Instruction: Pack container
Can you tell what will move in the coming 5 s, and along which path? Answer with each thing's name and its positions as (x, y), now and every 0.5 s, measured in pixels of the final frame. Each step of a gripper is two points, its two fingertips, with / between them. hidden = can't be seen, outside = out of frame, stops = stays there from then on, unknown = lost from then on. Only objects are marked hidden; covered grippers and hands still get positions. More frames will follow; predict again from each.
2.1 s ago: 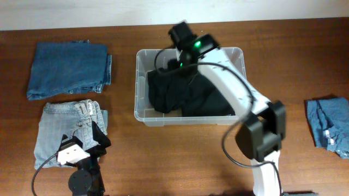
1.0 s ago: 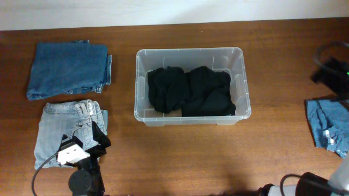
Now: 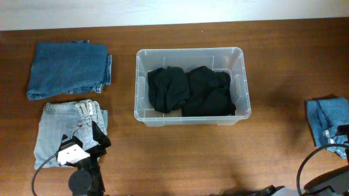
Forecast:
teal-blue folded garment: (330, 126) (330, 126) (330, 125) (330, 123) (329, 118) (322, 93) (314, 63) (247, 49) (194, 66) (174, 88) (170, 92)
robot's right gripper: (341, 136)/(348, 165) (339, 133)/(345, 160) (338, 129)/(343, 155) (339, 127)/(343, 153) (340, 130)/(341, 140) (331, 121)/(331, 121) (331, 68)/(331, 68) (250, 34)/(250, 34) (183, 67)/(183, 67) (172, 77)/(172, 77) (166, 86)/(166, 86)

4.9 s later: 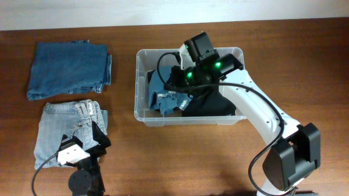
teal-blue folded garment: (170, 91) (170, 95) (172, 95) (172, 95) (170, 97) (170, 98) stops
robot's right gripper: (166, 85)/(166, 86) (176, 94)/(178, 95) (188, 95)/(204, 95) (185, 70)/(185, 70) (171, 93)/(171, 93) (168, 102)/(168, 102) (158, 79)/(158, 79) (162, 96)/(162, 96) (156, 105)/(156, 105) (174, 80)/(175, 80) (178, 101)/(178, 101)

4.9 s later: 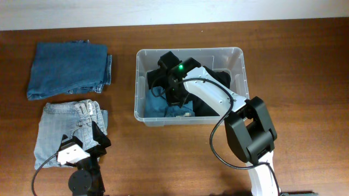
robot's left gripper: (66, 135)/(93, 122) (66, 135)/(93, 122) (66, 135)/(93, 122) (66, 135)/(93, 122) (66, 135)/(93, 122) (66, 135)/(93, 122) (66, 135)/(93, 122) (66, 135)/(93, 122) (66, 135)/(93, 122) (66, 135)/(93, 122) (49, 123)/(84, 114)
robot's right gripper: (179, 101)/(179, 101) (165, 85)/(165, 85) (163, 100)/(163, 100) (168, 95)/(168, 95) (181, 89)/(183, 89) (178, 89)/(192, 88) (224, 61)/(257, 64) (322, 67)/outside (329, 90)/outside (326, 89)/outside (326, 89)/outside

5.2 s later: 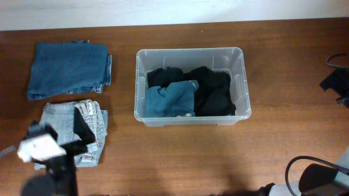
light blue folded jeans: (71, 133) (71, 133) (71, 133) (71, 133) (71, 133) (73, 134) (82, 133) (93, 132) (97, 130) (84, 119) (56, 82)
robot's left gripper: (39, 120)/(77, 109) (8, 109)/(46, 93) (25, 122)/(52, 110) (30, 133)/(52, 122) (38, 135)/(58, 124) (46, 134)/(63, 122) (58, 137)/(72, 123) (66, 134)/(75, 123) (73, 133)/(73, 132) (66, 113)/(66, 112) (22, 69)/(22, 68)

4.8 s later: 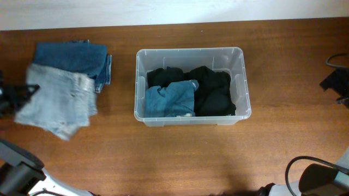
light blue folded jeans: (57, 100) (52, 46) (166, 46) (207, 56) (210, 65) (208, 73) (193, 83) (185, 88) stops
robot's left gripper: (38, 87)/(38, 86) (34, 32)/(35, 33) (154, 17)/(156, 17) (217, 37)/(218, 37) (224, 39)/(225, 38) (206, 59)/(207, 59) (173, 78)/(174, 77) (149, 76)/(177, 70) (174, 96)/(181, 96) (174, 103)/(179, 103) (159, 86)/(164, 86)

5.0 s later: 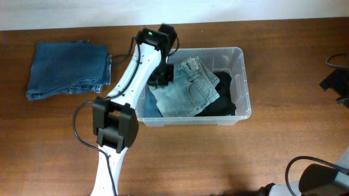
dark blue folded jeans: (70, 69) (70, 69) (70, 69) (70, 69) (70, 69) (70, 69) (70, 69) (70, 69) (70, 69) (70, 69) (74, 76)
robot's left gripper: (159, 86)/(164, 86) (163, 80)/(168, 80) (191, 88)/(197, 89) (191, 82)/(201, 84) (166, 95)/(176, 95) (170, 84)/(181, 85) (187, 81)/(198, 82) (176, 61)/(195, 64) (66, 51)/(91, 42) (42, 47)/(42, 47) (62, 73)/(62, 73)

